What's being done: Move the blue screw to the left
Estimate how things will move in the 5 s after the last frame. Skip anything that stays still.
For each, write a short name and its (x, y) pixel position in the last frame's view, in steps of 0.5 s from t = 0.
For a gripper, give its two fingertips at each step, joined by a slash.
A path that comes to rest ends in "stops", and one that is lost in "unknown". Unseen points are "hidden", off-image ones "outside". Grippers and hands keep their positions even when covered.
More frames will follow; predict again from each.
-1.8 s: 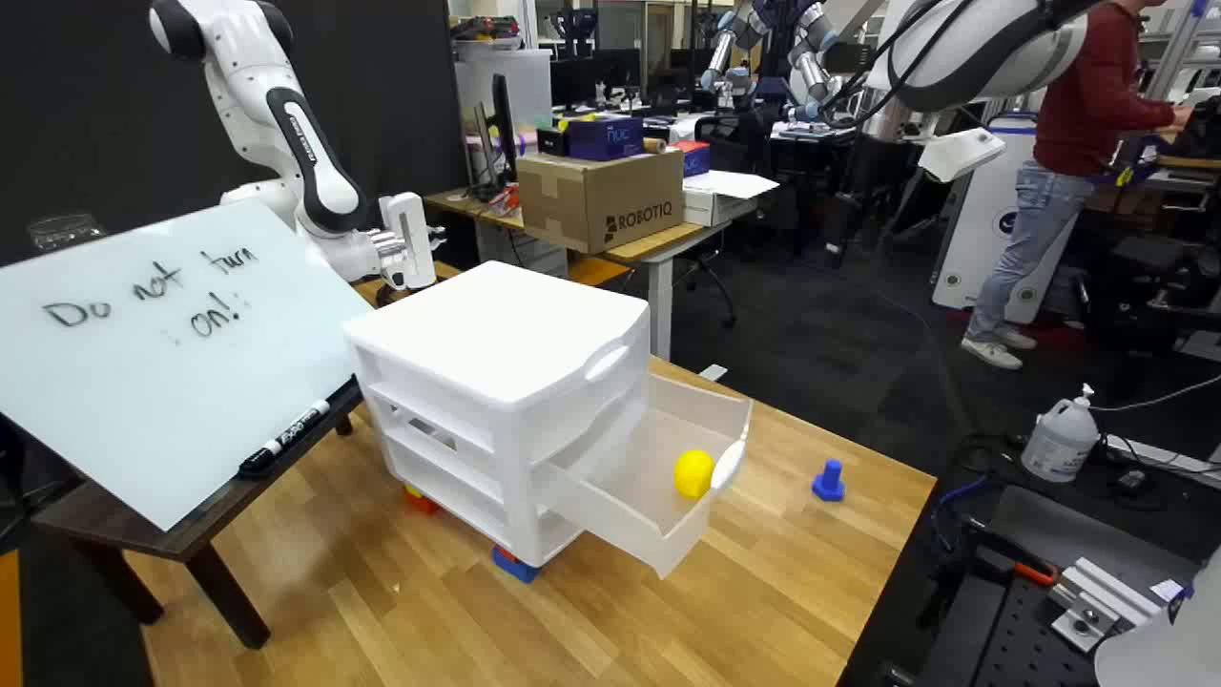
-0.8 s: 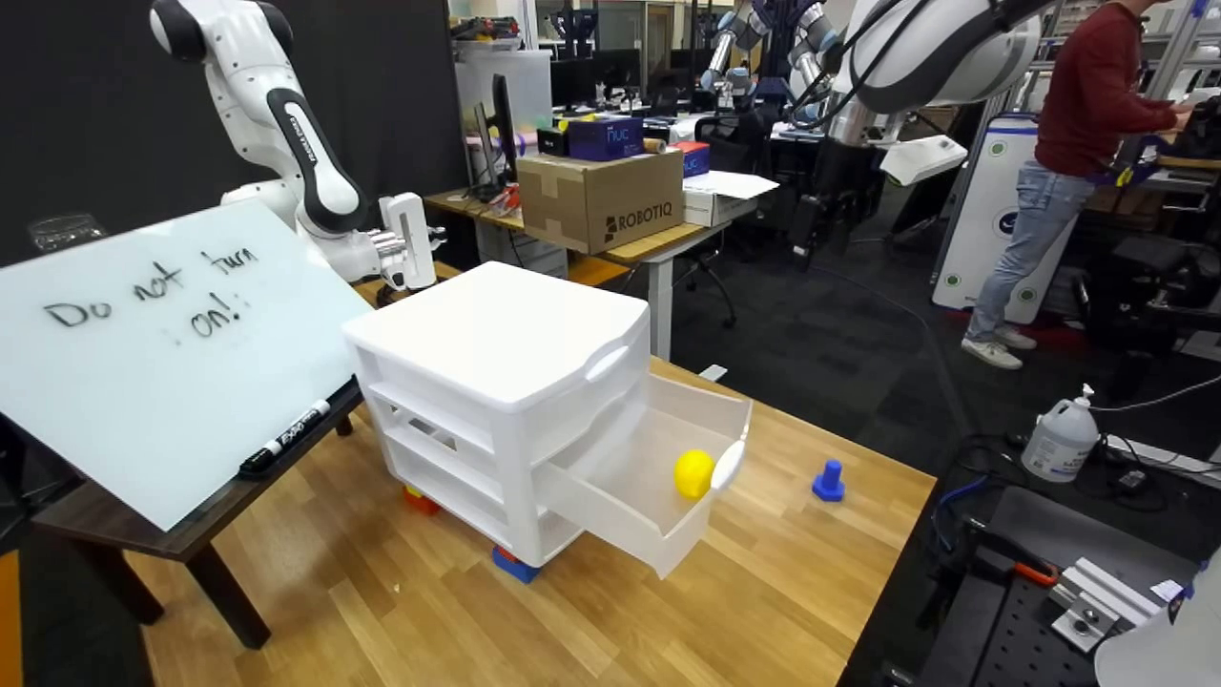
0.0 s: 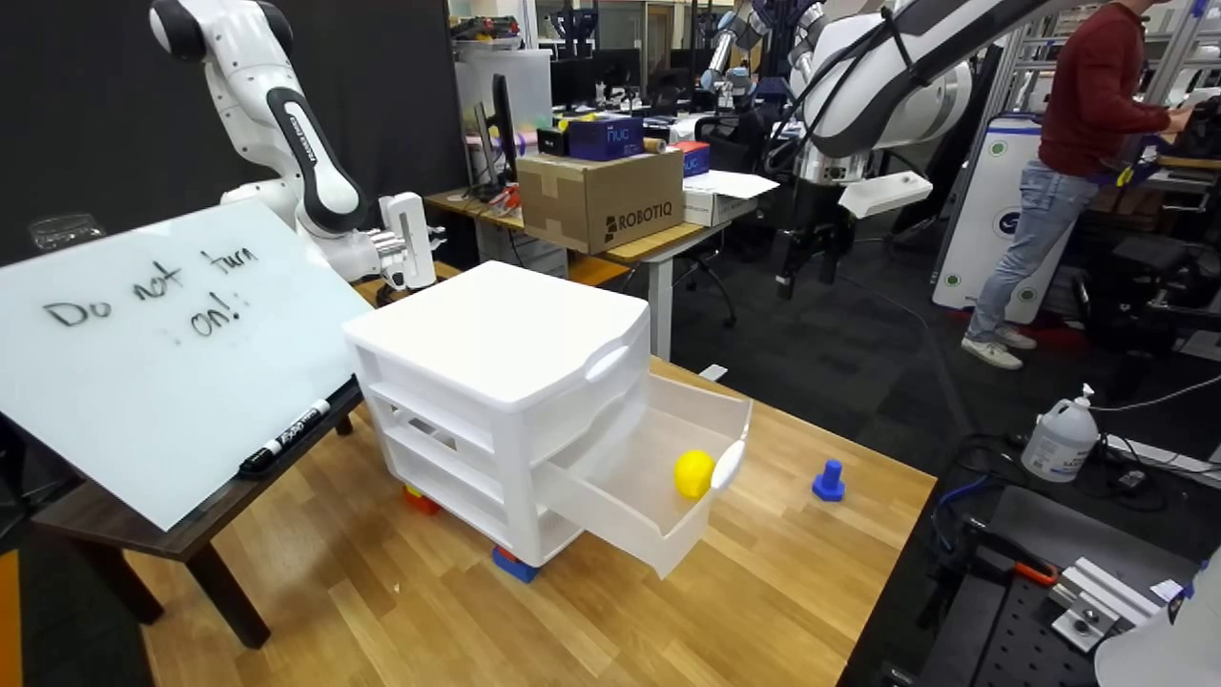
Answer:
gripper: (824, 281)/(787, 297) (818, 275)/(782, 290) (819, 278)/(785, 294) (827, 338)/(794, 357) (825, 348)/(793, 367) (825, 354)/(794, 373) (848, 396)/(820, 417) (850, 433)/(826, 459) (848, 449)/(827, 476) stops

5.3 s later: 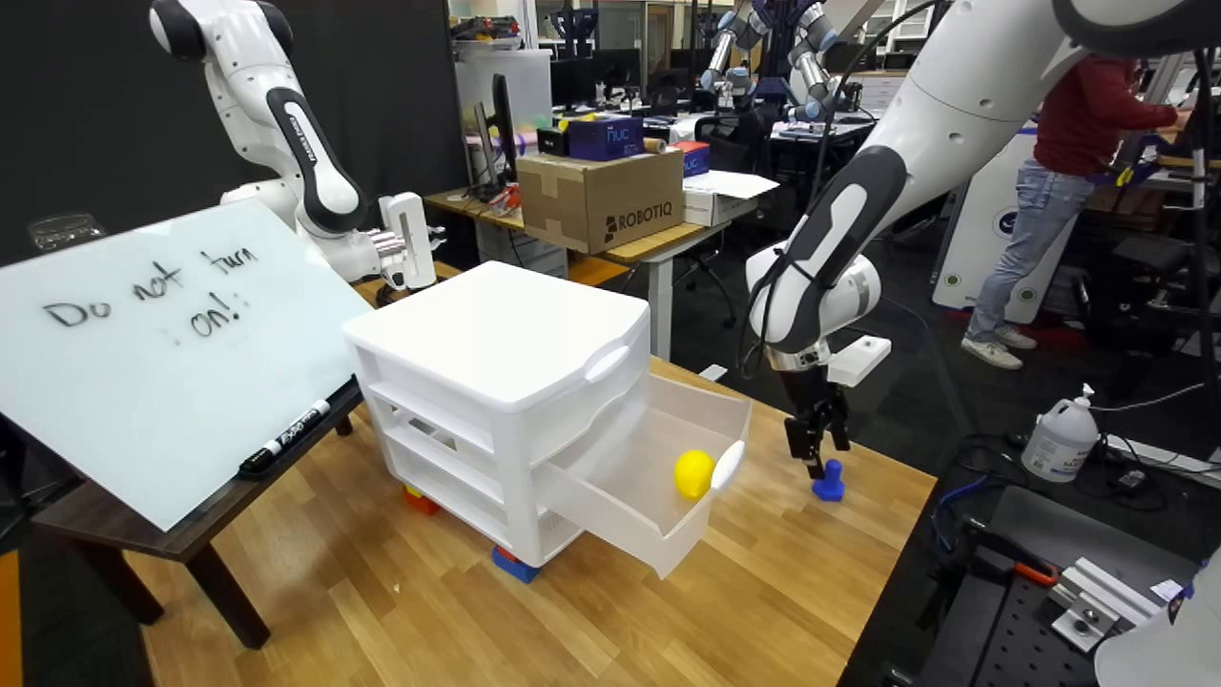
blue screw: (828, 481) (828, 481) (828, 481) (828, 479) (827, 461) (826, 441) (828, 456) (821, 487) (820, 499) (823, 508) (828, 521)
gripper: (842, 449)/(821, 476) (846, 456)/(825, 483) (849, 474)/(835, 494) (846, 480)/(840, 488) (841, 473)/(835, 480) (842, 443)/(835, 450) (847, 459)/(839, 468) (839, 493)/(832, 503) (841, 499)/(835, 510) (845, 510)/(840, 522) (849, 521)/(846, 536)

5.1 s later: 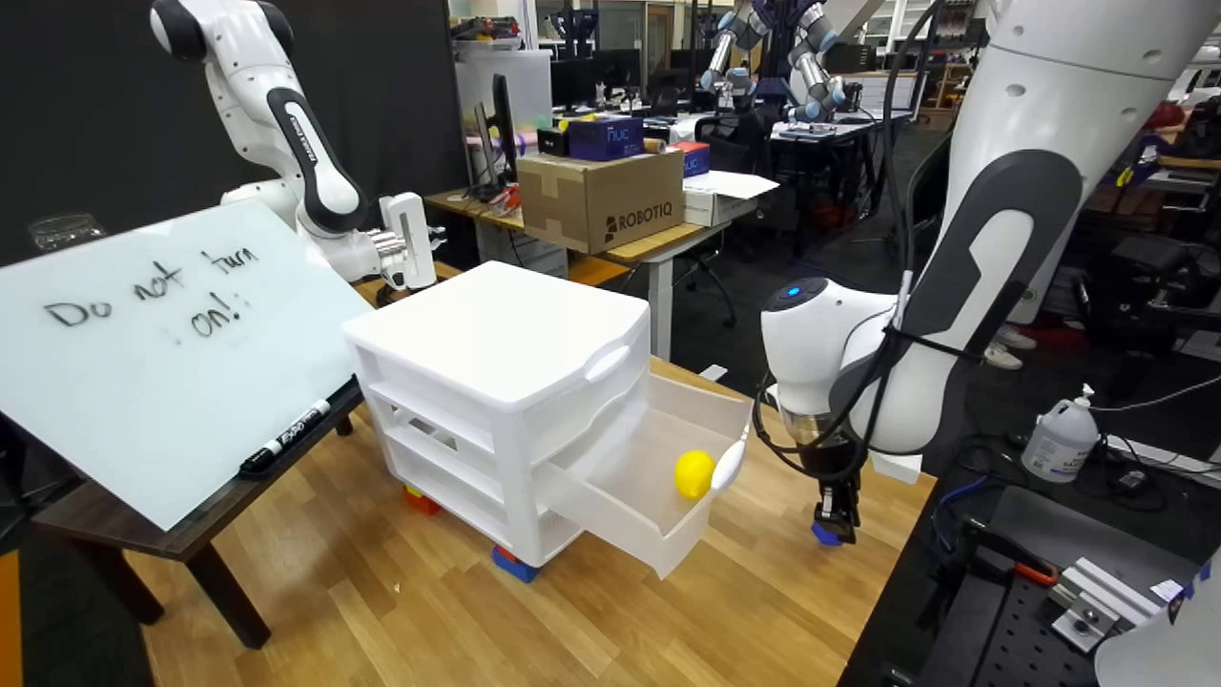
blue screw: (830, 525) (825, 532) (821, 537) (818, 542) stops
gripper: (849, 523)/(846, 537) (843, 526)/(840, 541) (837, 543)/(836, 559) (833, 543)/(832, 559) (833, 543)/(832, 559) (835, 536)/(833, 566) (835, 526)/(832, 572) (835, 526)/(832, 572) (836, 524)/(835, 583) (845, 533)/(848, 599) (861, 546)/(870, 616)

